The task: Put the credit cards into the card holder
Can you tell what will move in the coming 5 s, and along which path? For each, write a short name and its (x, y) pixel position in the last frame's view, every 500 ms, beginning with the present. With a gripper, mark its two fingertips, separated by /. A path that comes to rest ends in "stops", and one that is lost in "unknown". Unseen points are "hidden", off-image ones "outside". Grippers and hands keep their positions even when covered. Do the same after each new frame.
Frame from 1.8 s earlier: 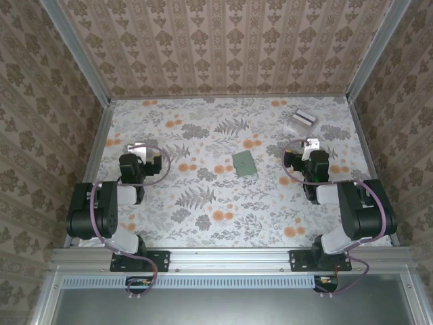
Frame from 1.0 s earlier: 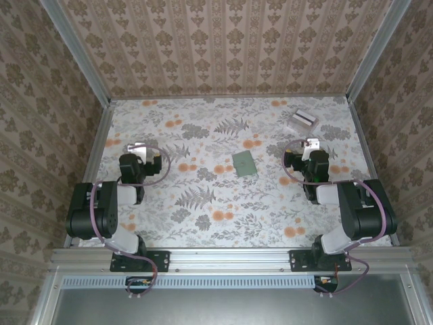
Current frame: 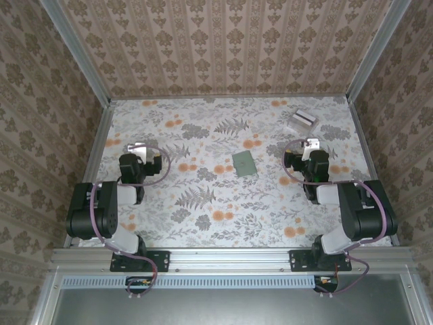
green card holder: (244, 164) (244, 164) (244, 164) (239, 165) (225, 170) (217, 181) (219, 189) (219, 190) (218, 180) (220, 177) (223, 175)
robot's left gripper: (133, 155)/(155, 156) (120, 137)/(145, 131) (174, 166)/(194, 166) (179, 172)/(198, 172) (182, 174)/(198, 170) (196, 169)/(208, 172) (211, 182)/(217, 187) (215, 182)/(215, 182) (213, 174)/(213, 174) (224, 169)/(224, 169) (224, 168)/(224, 168)
robot's right gripper: (288, 150)/(311, 150) (300, 133)/(321, 143) (256, 168)/(270, 171) (244, 170)/(248, 171) (231, 176)/(232, 175) (228, 188)/(228, 187) (231, 192)/(231, 191) (230, 185)/(233, 176) (245, 163)/(253, 164) (236, 170)/(241, 177) (228, 171)/(232, 180)

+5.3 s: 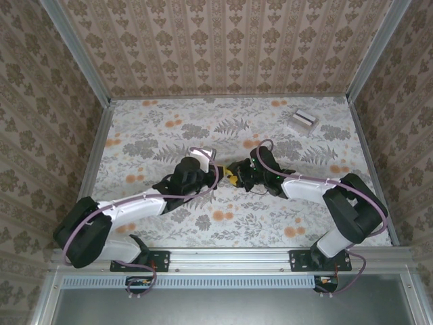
green card holder: (225, 173) (224, 174) (225, 174) (226, 173) (227, 173) (229, 176) (228, 178) (229, 176) (235, 175) (228, 176) (228, 175)
robot's left gripper: (223, 167)/(223, 167) (220, 167)/(221, 167) (215, 172)/(216, 172) (214, 174)/(223, 171) (206, 170)/(217, 168) (211, 181)/(223, 179) (211, 177)/(223, 176) (211, 181)/(221, 181) (210, 182)/(221, 182) (216, 182)/(224, 180) (218, 177)/(226, 176)
robot's right gripper: (226, 171)/(228, 177) (224, 176)/(225, 177) (231, 180)/(231, 180) (233, 171)/(233, 172) (237, 167)/(237, 167) (235, 172)/(235, 172) (231, 167)/(231, 167) (245, 168)/(246, 168) (264, 175)/(268, 177) (257, 169)/(268, 171) (236, 183)/(248, 181)

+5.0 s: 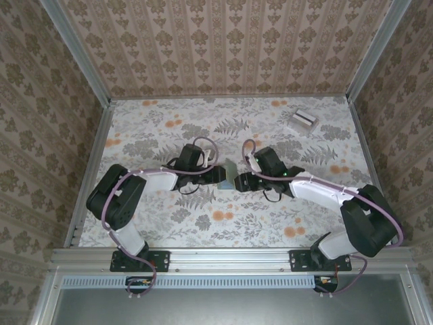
robot's left gripper: (218, 177)/(226, 176) (224, 175)/(231, 173) (217, 171)/(226, 168) (204, 179)/(214, 176) (204, 179)/(213, 175) (210, 175)/(210, 175) (209, 174)/(209, 174) (212, 175)/(212, 175) (215, 176)/(215, 176) stops
robot's right gripper: (236, 183)/(248, 181) (230, 181)/(241, 173) (239, 167)/(240, 167) (242, 169)/(242, 169) (241, 174)/(242, 174) (241, 175)/(244, 177) (244, 175)/(253, 175) (216, 184)/(224, 183) (216, 188)/(226, 187) (220, 185)/(227, 185) (223, 182)/(228, 183)

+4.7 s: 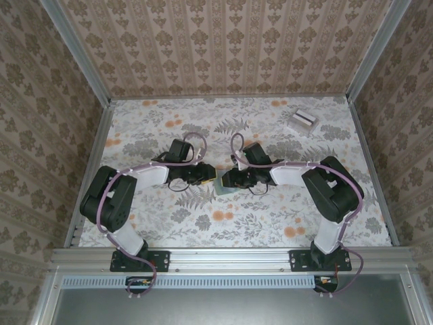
robot's left gripper: (212, 179)/(217, 177) (210, 178)/(215, 176) (203, 186)/(210, 182) (205, 185)/(213, 182) (213, 185)/(219, 182) (216, 179)/(216, 179) (219, 179)/(219, 179) (220, 178)/(220, 178) (219, 179)/(222, 178) (218, 181)/(219, 180) (217, 183)/(217, 183)
robot's right gripper: (222, 184)/(227, 184) (223, 183)/(230, 184) (229, 175)/(238, 174) (240, 176)/(251, 174) (246, 178)/(253, 177) (241, 179)/(251, 178) (224, 182)/(236, 179) (224, 185)/(234, 183) (226, 185)/(232, 184) (225, 185)/(231, 185) (230, 182)/(241, 180)

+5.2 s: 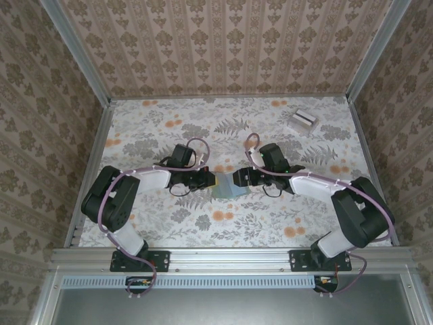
clear plastic card box: (303, 122) (303, 122) (303, 122) (303, 122) hidden hidden hidden hidden hidden (261, 140) (265, 141)
robot's left gripper: (216, 184)/(216, 184) (217, 184)/(217, 184) (217, 183)/(217, 183) (211, 184)/(217, 181) (205, 186)/(212, 183) stops
robot's right gripper: (233, 178)/(245, 176) (227, 191)/(240, 185) (228, 187)/(243, 181) (249, 173)/(266, 172) (265, 145)/(283, 146) (287, 135)/(302, 132) (293, 130)/(306, 125) (295, 128)/(297, 127) (272, 132)/(273, 132) (251, 133)/(260, 133) (256, 128)/(269, 126)

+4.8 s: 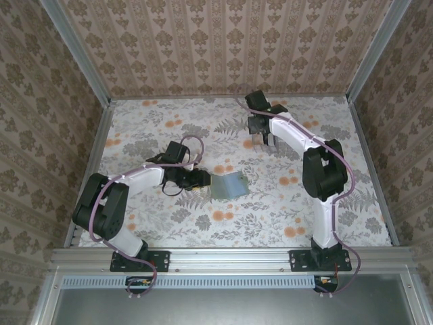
green card holder: (229, 186) (229, 186) (229, 186) (229, 186) (229, 186) (229, 186) (228, 186) (227, 186) (225, 187) (223, 188) (221, 187)
clear plastic card box: (265, 141) (266, 141) (266, 141) (271, 140) (276, 140) stops
orange credit card: hidden hidden hidden hidden hidden hidden hidden (234, 181) (232, 186) (229, 188) (224, 187)
robot's left gripper: (203, 186)/(210, 184) (203, 186)/(210, 184) (203, 186)/(210, 184) (204, 186)/(210, 184) (204, 186)/(210, 184) (204, 185)/(210, 184) (200, 193)/(207, 191) (199, 195)/(205, 192) (206, 190)/(208, 190) (206, 195)/(206, 195) (203, 197)/(203, 197)
robot's right gripper: (256, 127)/(268, 126) (258, 130)/(271, 128) (264, 131)/(276, 128) (271, 129)/(279, 127) (275, 130)/(276, 130) (276, 126)/(277, 126) (246, 163)/(246, 163) (236, 177)/(236, 177) (234, 180)/(234, 180) (231, 180)/(231, 180) (226, 181)/(226, 181)

